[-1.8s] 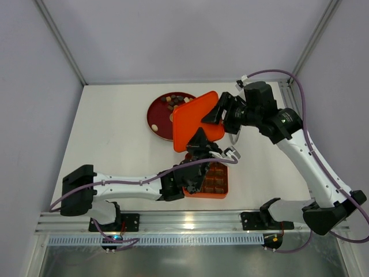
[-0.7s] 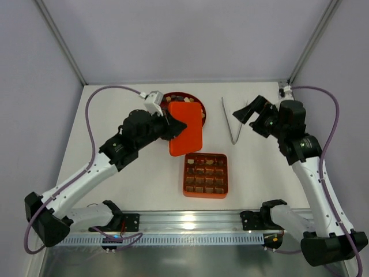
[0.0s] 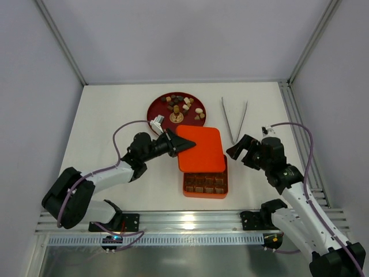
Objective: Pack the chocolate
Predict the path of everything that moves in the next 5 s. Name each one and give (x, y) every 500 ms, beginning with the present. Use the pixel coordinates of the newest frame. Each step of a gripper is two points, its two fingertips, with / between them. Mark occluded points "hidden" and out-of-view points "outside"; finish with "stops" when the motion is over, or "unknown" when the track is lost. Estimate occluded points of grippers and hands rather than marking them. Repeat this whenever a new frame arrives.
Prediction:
orange square lid: (201, 149) (200, 163) (200, 167) (199, 170) (198, 171) (198, 171) (195, 171) stops
orange chocolate box with compartments: (206, 175) (206, 175) (206, 175) (206, 175) (206, 175) (205, 176) (202, 176) (199, 177) stops
robot's left gripper: (195, 144)/(195, 143) (195, 157)/(196, 156) (196, 162)/(196, 161) (193, 168)/(195, 165) (191, 171)/(194, 167) (190, 171)/(195, 167) (186, 173)/(193, 168) (183, 173)/(190, 168) (181, 173)/(188, 169) (178, 173)/(186, 168) (173, 174)/(181, 169)
robot's right gripper: (228, 151)/(243, 157) (225, 156)/(239, 163) (223, 158)/(237, 165) (223, 159)/(237, 165) (222, 160)/(236, 166) (220, 162)/(234, 168) (220, 163)/(234, 169) (220, 164)/(231, 169) (220, 166)/(228, 169) stops

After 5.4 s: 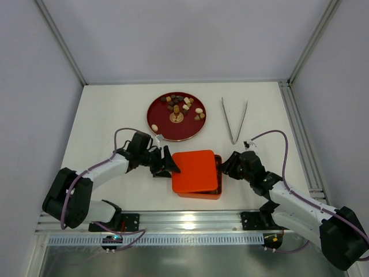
robot's left gripper: (171, 176)/(180, 171) (173, 171)/(181, 168) (172, 170)/(180, 167) (171, 167)/(179, 164) (171, 165)/(180, 164) (174, 166)/(182, 165) stops
robot's right gripper: (220, 166)/(225, 168) (221, 166)/(226, 168) (223, 162)/(229, 164) (227, 163)/(232, 165) (225, 165)/(229, 167) (223, 165)/(226, 166) (221, 164)/(225, 165) (220, 163)/(224, 165) stops

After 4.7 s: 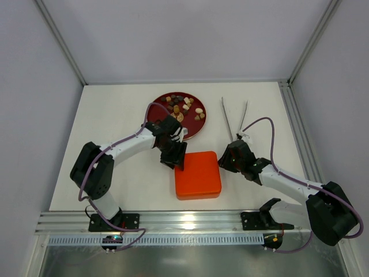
robot's right gripper: (218, 162)/(224, 164) (217, 162)/(224, 164) (218, 161)/(224, 163) (216, 161)/(223, 163) (215, 162)/(221, 164) (214, 162)/(219, 164) (214, 160)/(217, 162) (211, 165)/(219, 168) (216, 175)/(225, 179) (217, 178)/(222, 181) (214, 177)/(218, 180)

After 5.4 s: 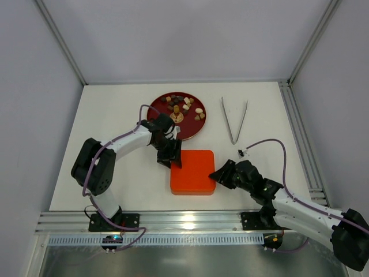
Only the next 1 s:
robot's left gripper: (172, 168)/(181, 168) (172, 169)/(183, 168) (164, 162)/(177, 162)
robot's right gripper: (211, 177)/(215, 180) (212, 177)/(217, 179) (217, 173)/(225, 175)

